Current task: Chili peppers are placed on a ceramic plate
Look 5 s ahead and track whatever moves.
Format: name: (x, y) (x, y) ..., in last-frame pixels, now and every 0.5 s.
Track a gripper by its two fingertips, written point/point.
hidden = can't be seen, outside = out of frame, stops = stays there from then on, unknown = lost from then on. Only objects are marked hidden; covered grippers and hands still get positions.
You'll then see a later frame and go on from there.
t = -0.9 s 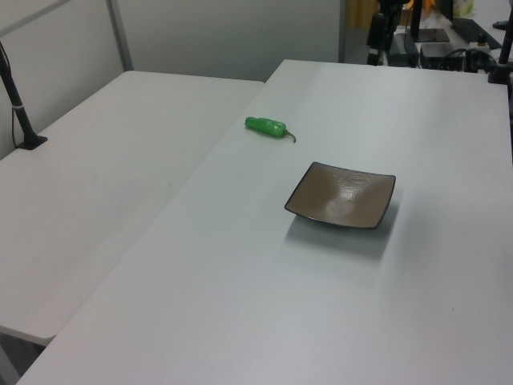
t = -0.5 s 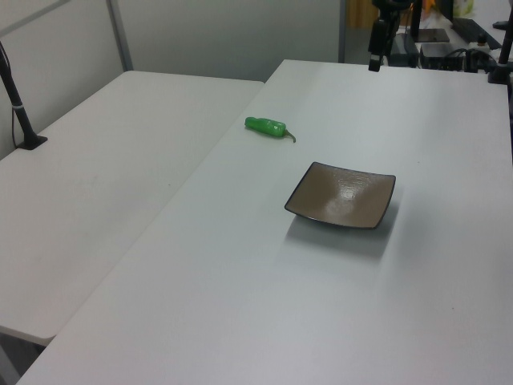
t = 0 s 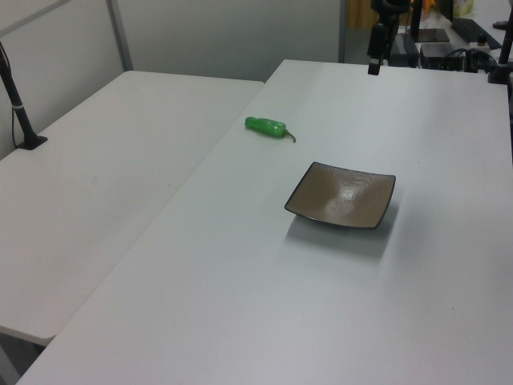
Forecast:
green chili pepper: (269, 128) (269, 128) (269, 128) (269, 128) (269, 128) (269, 128) (269, 128) (269, 127) (268, 124) (267, 115) (274, 85)
gripper: (383, 59)/(373, 74) (371, 60)/(359, 73) (338, 42)/(321, 53) (304, 53)/(286, 62) (287, 76)/(269, 85) (280, 97)/(262, 107) (278, 117)/(261, 127) (278, 121)/(262, 130) (272, 124)/(264, 128) (270, 113)/(262, 117) (272, 80)/(264, 84)

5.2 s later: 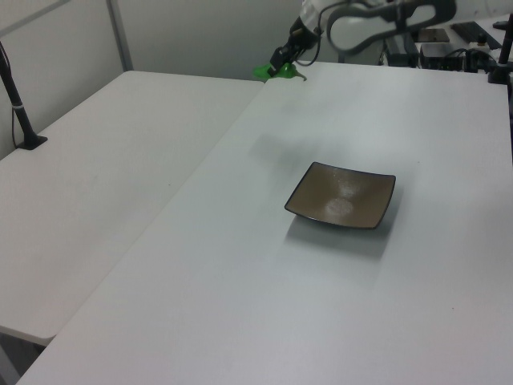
green chili pepper: (277, 72) (306, 82) (334, 108) (349, 141) (345, 161) (340, 175) (339, 182) (342, 192) (345, 198) (348, 201) (349, 201)
gripper: (280, 70)/(272, 74) (306, 76)/(299, 81) (334, 105)/(330, 112) (352, 137)/(350, 145) (345, 158)/(342, 166) (340, 171)/(337, 179) (340, 178)/(336, 186) (341, 180)/(337, 189) (345, 172)/(337, 189) (341, 142)/(330, 158) (370, 76)/(358, 90)

